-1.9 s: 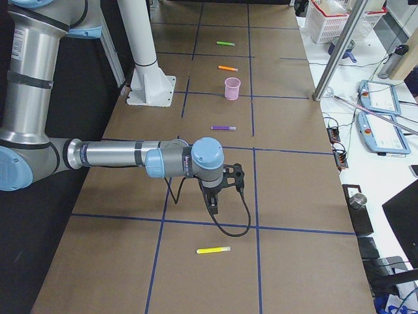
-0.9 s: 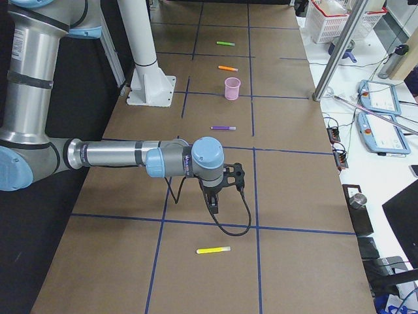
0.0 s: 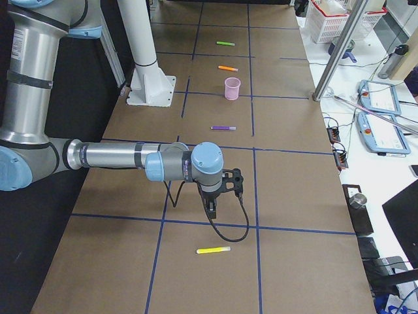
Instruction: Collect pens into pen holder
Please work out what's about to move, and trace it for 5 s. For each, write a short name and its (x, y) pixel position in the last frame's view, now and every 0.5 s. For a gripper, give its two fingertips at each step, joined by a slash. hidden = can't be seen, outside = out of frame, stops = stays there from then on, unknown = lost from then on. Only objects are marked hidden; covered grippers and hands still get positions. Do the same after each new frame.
robot's left gripper: outside outside/(226, 2) (232, 16)/(229, 21) (233, 27)/(230, 32) (232, 34)/(230, 41) (231, 39)/(229, 45) (231, 42)/(229, 46) (230, 43)/(229, 46) (229, 44)/(229, 46) (230, 44)/(229, 45) (234, 41)/(233, 42)

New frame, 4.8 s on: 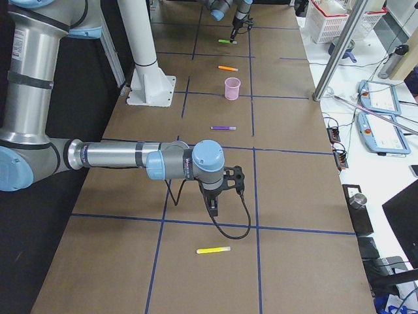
green pen: (227, 42) (232, 45) (237, 48) (241, 57) (241, 67) (239, 75) (236, 80) (232, 84) stops
robot's left gripper: (232, 42)/(231, 43) (239, 40)/(238, 42) (243, 45)/(242, 46) (244, 56)/(242, 57) (246, 66)/(245, 67) (243, 73)/(241, 74) (241, 73)/(238, 76) (242, 71)/(238, 75) (249, 63)/(246, 67) (252, 46)/(251, 49) (252, 42)/(250, 45)
robot's right gripper: (212, 189)/(214, 211) (212, 189)/(214, 211) (213, 188)/(216, 211) (213, 188)/(216, 211) (213, 188)/(216, 211) (213, 188)/(216, 211) (213, 188)/(216, 211) (213, 192)/(215, 215) (219, 206)/(219, 229) (228, 220)/(229, 242) (222, 231)/(223, 251)

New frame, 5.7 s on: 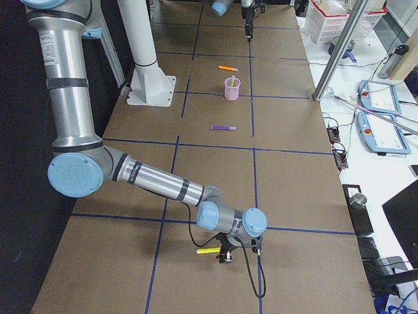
yellow pen: (214, 250) (214, 250) (214, 250) (214, 250) (217, 244) (225, 235) (232, 225) (244, 185) (256, 139) (256, 107) (252, 83)
robot's right gripper: (218, 239)/(218, 257) (217, 240)/(217, 257) (216, 242)/(216, 256) (215, 243)/(215, 256) (215, 243)/(215, 253) (215, 246)/(215, 250) (232, 225)/(232, 229) (248, 181)/(250, 185) (259, 134)/(261, 137) (263, 103)/(264, 105) (250, 74)/(251, 76)

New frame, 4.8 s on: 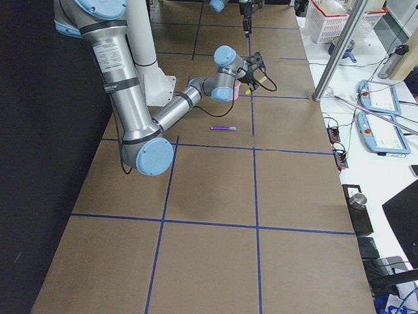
yellow pen: (256, 86) (245, 78) (238, 73) (238, 77) (237, 80) (235, 83) (233, 86) stops
robot's left gripper: (250, 35)/(248, 39) (250, 35)/(248, 39) (250, 35)/(248, 39) (250, 35)/(248, 39) (250, 35)/(248, 39) (250, 35)/(248, 39) (250, 35)/(248, 39) (251, 35)/(248, 39) (248, 42)/(247, 47) (241, 56)/(240, 62) (236, 63)/(234, 69)
robot's right gripper: (256, 83)/(257, 86) (242, 67)/(243, 69) (240, 70)/(240, 72) (240, 75)/(240, 77) (240, 76)/(240, 78) (239, 74)/(240, 79) (238, 66)/(240, 75) (241, 72)/(243, 82) (246, 79)/(247, 91) (249, 82)/(250, 95) (250, 85)/(250, 98)

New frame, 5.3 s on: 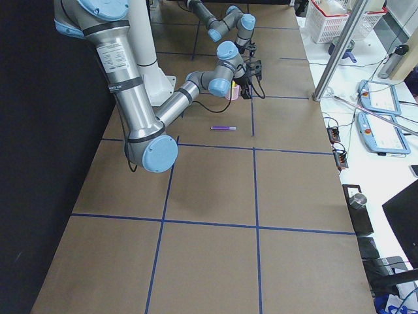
robot's left gripper: (234, 64)/(232, 71) (233, 65)/(230, 72) (231, 67)/(229, 72) (230, 69)/(229, 72) (230, 69)/(229, 71) (230, 69)/(229, 71) (234, 64)/(234, 66) (240, 58)/(239, 60) (242, 63)/(240, 64) (240, 72)/(238, 74) (237, 79)/(236, 81)

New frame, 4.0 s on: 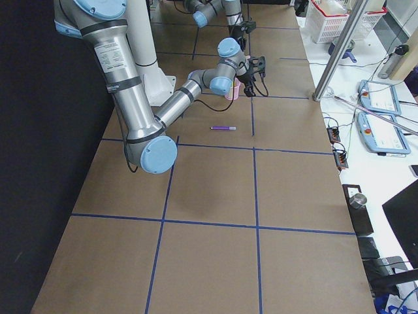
robot's left gripper: (242, 62)/(240, 63) (240, 71)/(238, 73) (238, 79)/(236, 81) (236, 81)/(234, 82) (237, 78)/(231, 84) (242, 72)/(234, 79) (247, 61)/(240, 68) (249, 48)/(243, 54) (249, 43)/(243, 50) stops
robot's right gripper: (255, 82)/(254, 96) (255, 82)/(255, 96) (255, 81)/(254, 97) (255, 82)/(254, 97) (255, 82)/(254, 97) (253, 86)/(251, 101) (240, 98)/(237, 112) (227, 111)/(225, 124) (227, 119)/(226, 129) (226, 123)/(225, 131) (225, 127)/(224, 129)

